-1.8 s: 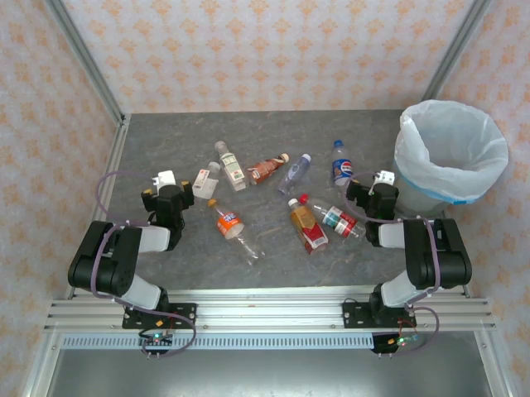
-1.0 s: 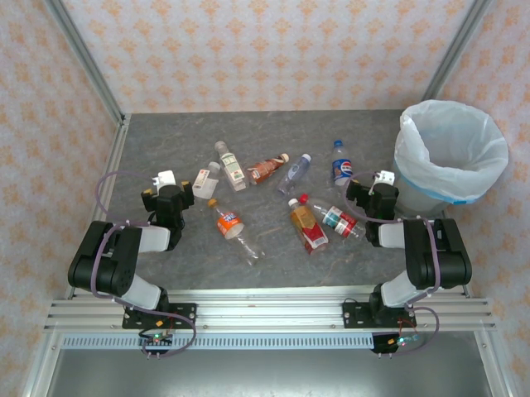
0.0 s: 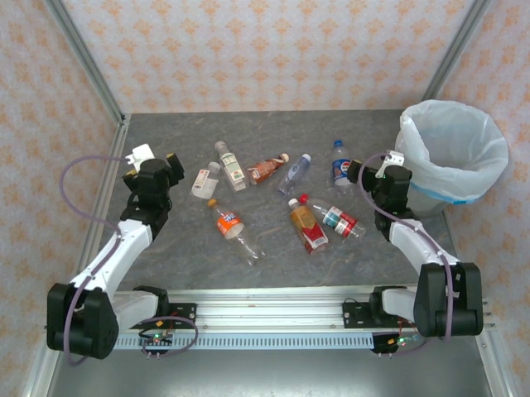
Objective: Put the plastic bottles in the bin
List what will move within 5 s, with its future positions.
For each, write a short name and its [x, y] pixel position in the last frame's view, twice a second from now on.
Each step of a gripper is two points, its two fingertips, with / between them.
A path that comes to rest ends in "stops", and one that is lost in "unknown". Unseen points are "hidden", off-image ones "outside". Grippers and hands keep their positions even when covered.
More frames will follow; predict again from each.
clear bottle with orange label and cap: [235, 231] [235, 231] [235, 231] [235, 231] [240, 224] [248, 212] [258, 190] [268, 165] [267, 161] [269, 155] [302, 145]
left gripper: [130, 173]/[171, 155] [182, 186]/[209, 196] [222, 200]/[217, 224] [239, 212]/[216, 234] [243, 207]/[232, 223] [245, 190]/[254, 203] [257, 171]/[268, 182] [271, 152]/[281, 161] [267, 149]/[279, 157] [255, 144]/[275, 148] [240, 145]/[268, 147]
right gripper: [354, 162]/[388, 161] [342, 163]/[376, 160] [335, 165]/[368, 160] [330, 169]/[359, 161] [321, 171]/[348, 165] [312, 173]/[335, 169] [287, 183]/[308, 171] [258, 195]/[277, 173] [258, 194]/[273, 175] [261, 190]/[272, 175] [290, 176]/[302, 165]

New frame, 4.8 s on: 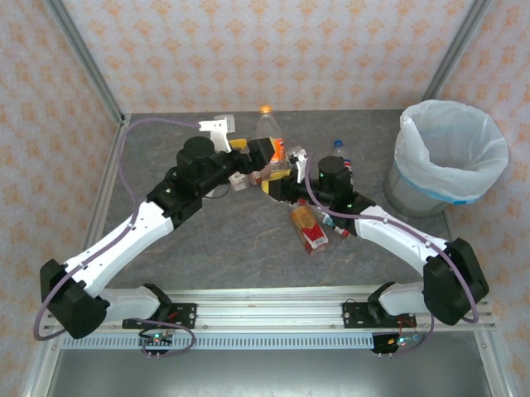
clear bottle with orange label and cap: [272, 154] [347, 131] [421, 108] [480, 90] hidden hidden [451, 180] stops
left gripper: [245, 142]/[272, 144] [232, 149]/[260, 151] [219, 156]/[248, 159] [208, 163]/[238, 165] [207, 165]/[236, 168] [204, 165]/[227, 174] [200, 165]/[216, 181] [201, 170]/[216, 189] [206, 174]/[221, 198] [207, 181]/[220, 201] [207, 189]/[217, 202]
right gripper: [263, 186]/[275, 173] [330, 160]/[343, 154] [396, 134]/[412, 136] [446, 114]/[469, 124] [430, 122]/[481, 141] [401, 127]/[450, 141] [369, 131]/[409, 136] [357, 129]/[394, 133] [354, 127]/[391, 132] [324, 144]/[356, 141] [287, 166]/[313, 152]

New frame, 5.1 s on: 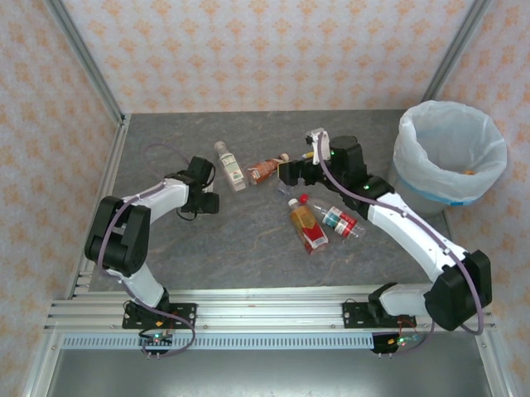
short square clear bottle: [205, 193] [209, 183] [212, 174] [246, 181] [261, 183] [263, 183] [264, 183] [279, 176] [301, 163] [333, 142] hidden
left gripper: [207, 190]/[217, 203] [206, 194]/[220, 202] [205, 198]/[223, 201] [232, 202]/[248, 210] [245, 203]/[260, 213] [247, 202]/[263, 212] [248, 201]/[264, 212] [229, 191]/[257, 202] [194, 190]/[234, 189] [179, 195]/[222, 184] [180, 196]/[223, 184]
right gripper: [279, 170]/[304, 155] [276, 166]/[298, 155] [272, 162]/[292, 155] [260, 159]/[282, 165] [264, 157]/[277, 167] [266, 156]/[276, 167] [266, 156]/[276, 166] [287, 149]/[296, 159] [311, 141]/[323, 143] [344, 127]/[360, 124] [373, 121]/[392, 120]

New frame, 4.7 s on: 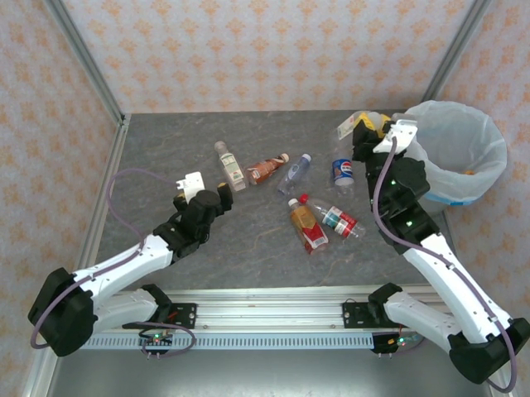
clear bottle with orange label and cap: [451, 180] hidden hidden hidden hidden [441, 186] stops
short square clear bottle: [349, 132] hidden hidden hidden hidden hidden hidden hidden [418, 175] stops
bin with white liner: [446, 158] [444, 159] [442, 160] [440, 161] [437, 163] stops
left gripper: [180, 196]/[223, 184] [180, 196]/[223, 184] [180, 195]/[224, 183] [181, 195]/[224, 183] [180, 196]/[224, 184] [181, 196]/[224, 184] [187, 192]/[228, 183] [192, 188]/[232, 182] [215, 173]/[245, 179] [234, 165]/[257, 181] [237, 167]/[258, 185]
right gripper: [359, 119]/[377, 117] [382, 122]/[402, 122] [405, 125]/[428, 126] [427, 128]/[454, 130] [417, 136]/[451, 140] [406, 141]/[446, 147] [390, 135]/[428, 138] [374, 129]/[410, 129] [334, 154]/[358, 145] [301, 190]/[318, 171] [289, 211]/[309, 193]

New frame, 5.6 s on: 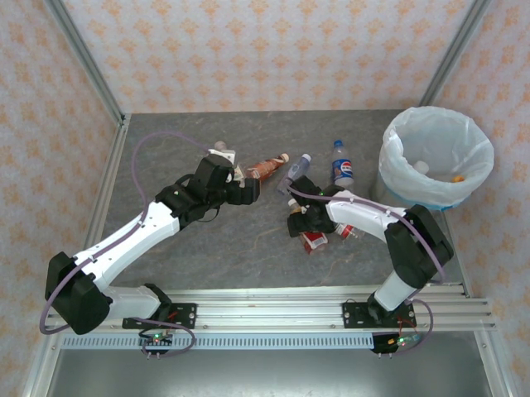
bottle with gold and red label: [308, 227] [307, 227] [304, 223] [304, 212] [307, 198] [317, 173] [352, 132] hidden hidden hidden [423, 164]
left gripper: [237, 168]/[258, 186] [238, 169]/[258, 187] [238, 169]/[258, 187] [238, 169]/[258, 187] [238, 169]/[258, 187] [239, 170]/[260, 189] [249, 171]/[265, 194] [249, 171]/[265, 194] [249, 171]/[266, 194] [249, 170]/[266, 194] [229, 165]/[249, 187]
right gripper: [291, 229]/[317, 214] [289, 230]/[317, 219] [290, 226]/[315, 219] [290, 215]/[314, 209] [294, 201]/[318, 197] [303, 176]/[328, 177] [337, 130]/[362, 134] [369, 132]/[402, 140] [400, 134]/[442, 146] [431, 136]/[482, 151] [431, 136]/[489, 160]

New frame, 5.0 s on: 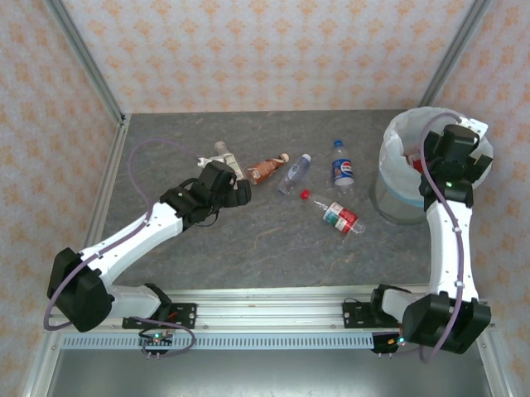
tall clear bottle with cream label: [232, 167] [232, 167] [232, 167] [232, 167] [233, 167] [231, 167] [228, 166] [225, 164] [225, 162] [237, 157] [259, 159]
left gripper: [229, 165]/[249, 187] [222, 164]/[242, 184] [219, 160]/[238, 179] [226, 160]/[248, 174] [228, 166]/[250, 173] [227, 170]/[247, 175] [223, 173]/[243, 179] [220, 177]/[239, 183] [218, 180]/[237, 184] [227, 179]/[244, 183] [244, 181]/[261, 188]
right gripper: [431, 136]/[489, 160] [414, 135]/[464, 148] [396, 132]/[438, 136] [384, 139]/[423, 138] [379, 146]/[415, 144] [377, 148]/[412, 146] [366, 154]/[399, 150] [348, 163]/[378, 157] [326, 162]/[353, 155] [302, 156]/[326, 150] [277, 149]/[299, 146]

